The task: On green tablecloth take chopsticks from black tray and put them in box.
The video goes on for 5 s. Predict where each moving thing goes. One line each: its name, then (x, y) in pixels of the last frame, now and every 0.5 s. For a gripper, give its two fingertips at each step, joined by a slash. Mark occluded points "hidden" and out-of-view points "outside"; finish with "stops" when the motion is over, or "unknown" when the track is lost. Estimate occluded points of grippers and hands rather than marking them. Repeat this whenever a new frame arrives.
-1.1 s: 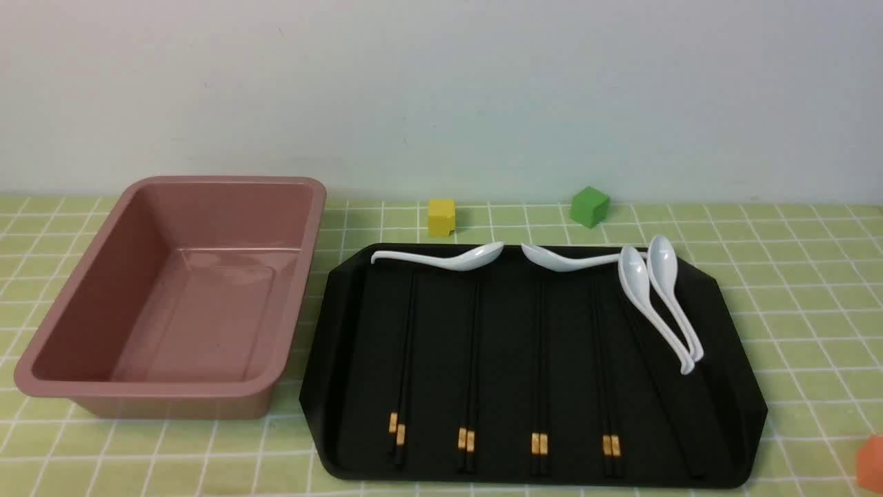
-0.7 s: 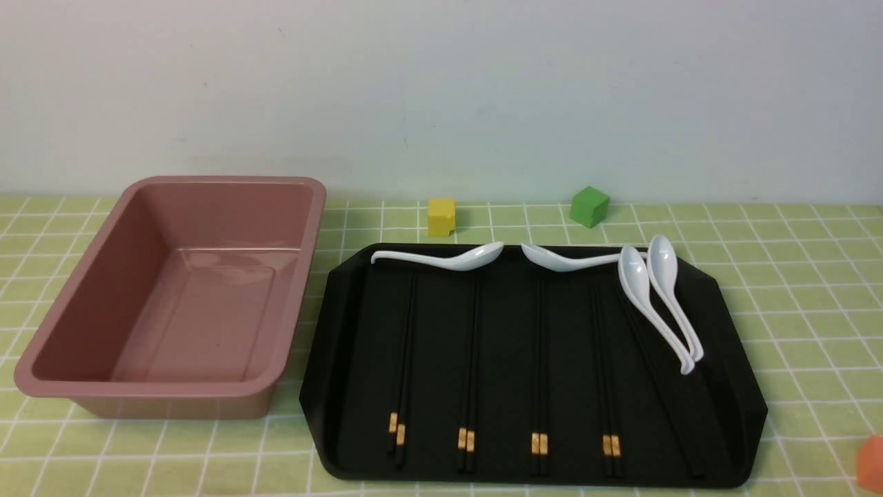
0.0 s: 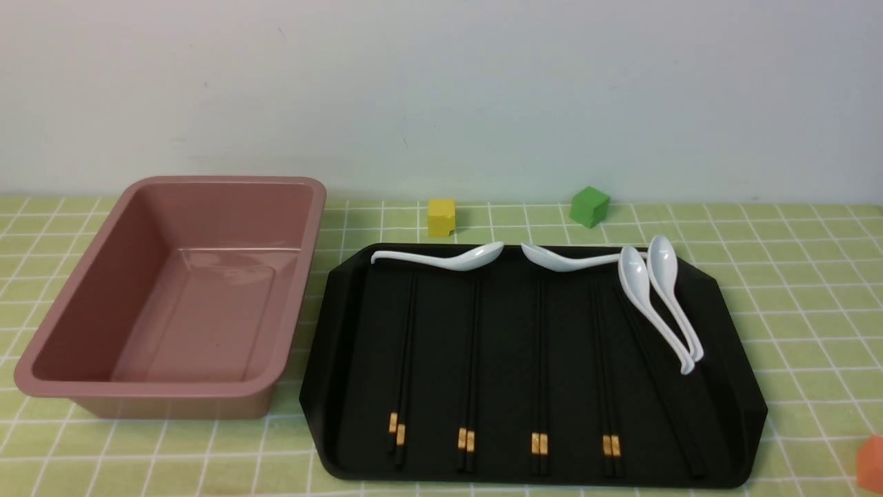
black chopstick with gold band: (403, 363) (403, 363) (403, 363) (403, 363) (403, 363) (403, 363) (403, 363) (403, 363) (348, 337) (247, 289) (145, 241)
black chopstick with gold band: (407, 373) (407, 373) (407, 373) (407, 373) (407, 373) (407, 373) (407, 373) (406, 373) (352, 347) (251, 298) (150, 249)
robot's left gripper: outside outside outside outside/(93, 487) (165, 488)/(167, 486) (208, 432)/(208, 432) (347, 386)/(376, 384) (375, 379)/(408, 380) (382, 392)/(413, 393) (396, 343)/(409, 342) (146, 248)/(162, 245)

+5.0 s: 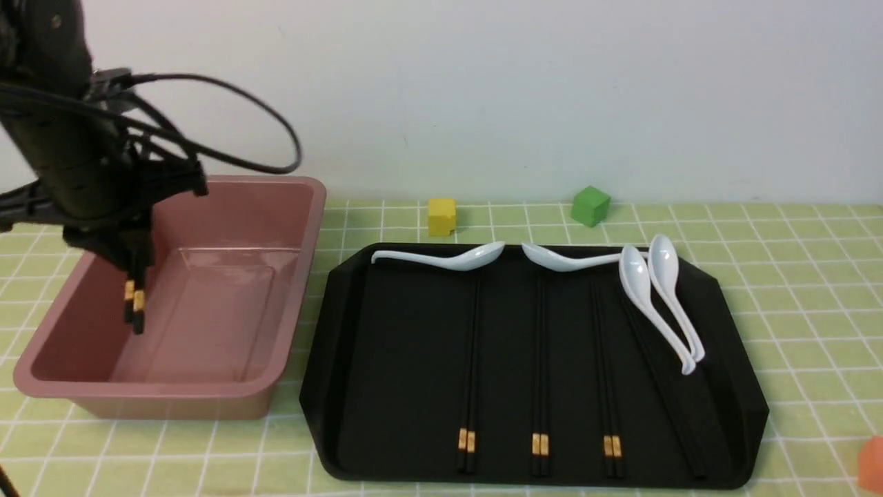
black chopstick with gold band: (138, 237) (145, 305) (168, 318) stops
black chopstick with gold band: (143, 246) (150, 312) (200, 318) (228, 316) stops
robot's left gripper: (130, 260)/(145, 257) (132, 330)/(146, 326) (120, 289)/(142, 284) (81, 213)/(81, 213) (18, 375)/(18, 375) outside outside outside outside stops

